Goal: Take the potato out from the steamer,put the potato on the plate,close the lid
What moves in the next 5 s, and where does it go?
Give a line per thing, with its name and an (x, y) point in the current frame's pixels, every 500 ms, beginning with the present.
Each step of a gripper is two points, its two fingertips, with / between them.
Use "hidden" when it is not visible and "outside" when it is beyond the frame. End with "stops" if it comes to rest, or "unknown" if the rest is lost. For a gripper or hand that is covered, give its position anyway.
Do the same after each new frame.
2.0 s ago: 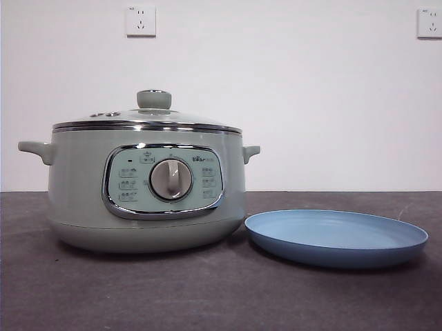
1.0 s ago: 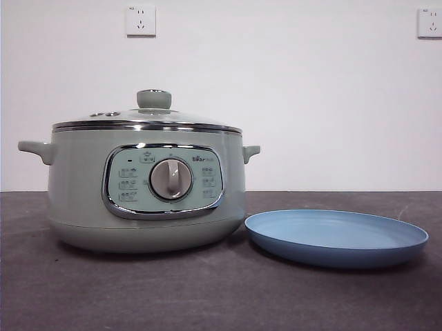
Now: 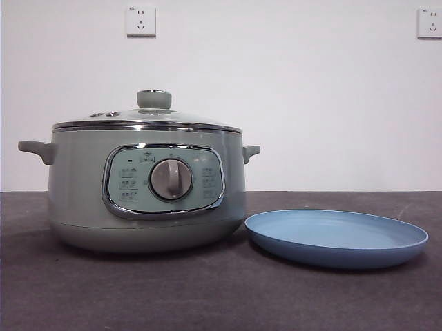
glass lid with knob: (148, 117) (148, 117) (148, 117) (148, 117) (148, 117) (148, 117) (148, 117) (146, 102) (144, 81) hidden hidden
left gripper: outside outside outside outside (125, 56)/(173, 35) (131, 105)/(179, 92) (136, 106)/(170, 100) (137, 85)/(168, 83) (134, 55)/(166, 57) outside outside

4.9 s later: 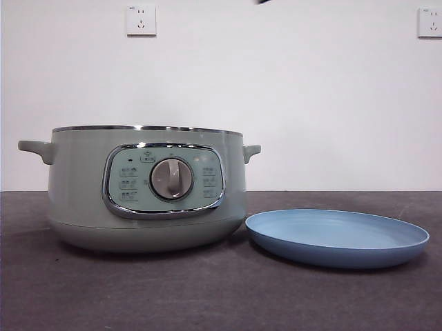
brown potato: hidden hidden hidden hidden (265, 7) (343, 58) (342, 188) (348, 224) stops
right gripper: outside (117, 55)/(178, 81) (126, 140)/(180, 152) outside outside outside (313, 189)/(356, 181) (309, 211)/(366, 213) (309, 109)/(374, 125) outside outside

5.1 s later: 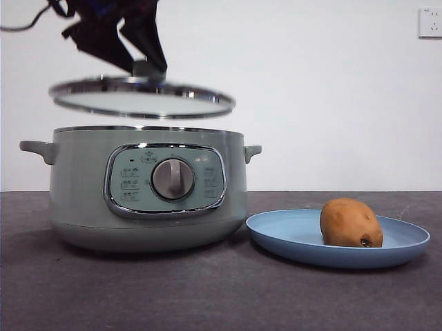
glass lid with knob: (142, 94) (150, 114) (147, 117) stops
left gripper: (135, 72)/(164, 71) (144, 101)/(171, 97) (139, 103)/(169, 101) (136, 84)/(169, 78) (126, 17)/(167, 3) outside outside outside outside outside outside

